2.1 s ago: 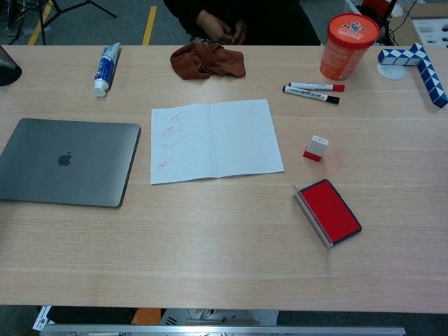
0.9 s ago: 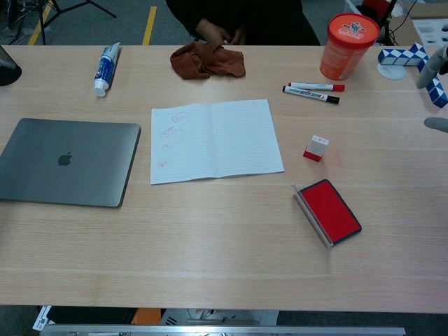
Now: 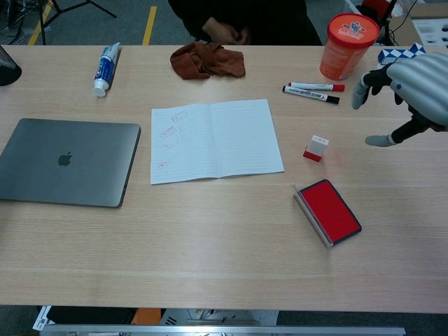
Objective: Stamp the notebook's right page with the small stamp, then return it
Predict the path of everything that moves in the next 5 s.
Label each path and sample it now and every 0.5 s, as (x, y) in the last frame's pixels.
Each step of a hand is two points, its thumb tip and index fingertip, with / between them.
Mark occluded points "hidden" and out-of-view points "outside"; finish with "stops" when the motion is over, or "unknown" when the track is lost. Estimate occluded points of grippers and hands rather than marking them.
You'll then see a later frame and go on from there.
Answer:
small white and red stamp: (316, 148) (316, 148) (316, 148) (316, 148) (316, 148) (316, 147) (314, 145) (312, 142) stops
grey five-fingered robot hand: (367, 141)/(355, 107) (342, 138)/(331, 109) (327, 146)/(318, 121) (324, 149)/(316, 126) (327, 147)/(321, 125) (329, 146)/(322, 123) (324, 146)/(317, 123) (322, 143)/(315, 122) (318, 142)/(313, 126) (315, 142)/(311, 130) (314, 140)/(310, 129)

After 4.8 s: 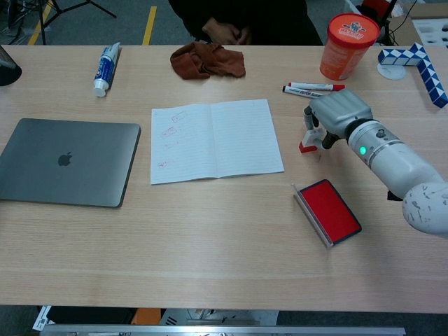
small white and red stamp: (311, 141) (309, 138) (300, 135) (280, 139) (271, 148) (266, 153) (266, 151) (267, 151) (272, 137) (273, 129) (266, 132)
grey five-fingered robot hand: (314, 141)/(310, 130) (313, 137)/(311, 127) (305, 134)/(301, 123) (284, 138)/(279, 128) (274, 146)/(269, 137) (270, 150)/(264, 142) (271, 150)/(265, 141) (272, 152)/(266, 142) (276, 137)/(271, 126) (276, 129)/(271, 117) (270, 131)/(264, 120)

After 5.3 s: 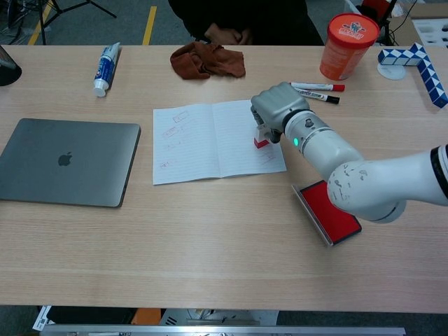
small white and red stamp: (263, 136) (263, 136) (260, 137) (260, 138) (264, 125) (266, 113) (260, 118) (258, 122) (258, 122) (258, 119) (267, 107)
open lined notebook: (216, 141) (216, 141) (215, 141) (213, 141) (213, 141) (213, 141) (212, 141) (211, 142) (211, 142) (210, 143) (206, 144)
grey five-fingered robot hand: (266, 134)/(261, 125) (266, 137)/(261, 127) (264, 139)/(259, 129) (264, 138)/(258, 127) (268, 124)/(263, 113) (269, 114)/(264, 103) (264, 119)/(258, 108) (262, 123)/(256, 113) (262, 124)/(256, 113) (262, 121)/(256, 110) (272, 108)/(265, 95)
human hand on the left: (241, 36)/(238, 43) (241, 36)/(238, 43) (241, 36)/(238, 43) (241, 36)/(238, 43) (240, 36)/(237, 43) (239, 37)/(237, 43) (240, 35)/(237, 43) (241, 33)/(239, 42) (240, 27)/(240, 39) (235, 12)/(236, 28) (232, 14)/(232, 28)
human hand on the right: (240, 41)/(244, 45) (240, 41)/(244, 45) (240, 41)/(244, 45) (240, 41)/(244, 45) (240, 41)/(244, 45) (240, 41)/(244, 45) (240, 40)/(244, 45) (241, 38)/(245, 44) (241, 32)/(245, 41) (237, 22)/(240, 31) (233, 24)/(235, 32)

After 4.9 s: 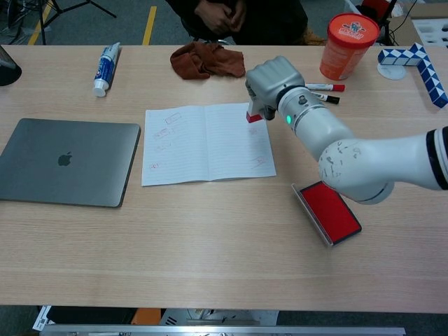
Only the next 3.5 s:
small white and red stamp: (255, 110) (308, 101) (330, 122) (325, 139) stops
grey five-fingered robot hand: (260, 111)/(254, 99) (312, 104)/(306, 89) (334, 125)/(328, 112) (329, 140)/(323, 128) (329, 140)/(325, 133) (329, 139)/(326, 132) (329, 138)/(324, 128) (345, 122)/(339, 107)
human hand on the left: (230, 11)/(231, 26) (238, 23)/(236, 37) (249, 34)/(248, 43) (253, 41)/(251, 46) (245, 36)/(244, 44) (239, 29)/(240, 40) (243, 33)/(241, 42) outside
human hand on the right: (232, 22)/(234, 30) (237, 32)/(240, 40) (250, 39)/(255, 45) (261, 42)/(264, 46) (251, 42)/(254, 45) (245, 40)/(249, 44) (246, 41)/(250, 45) outside

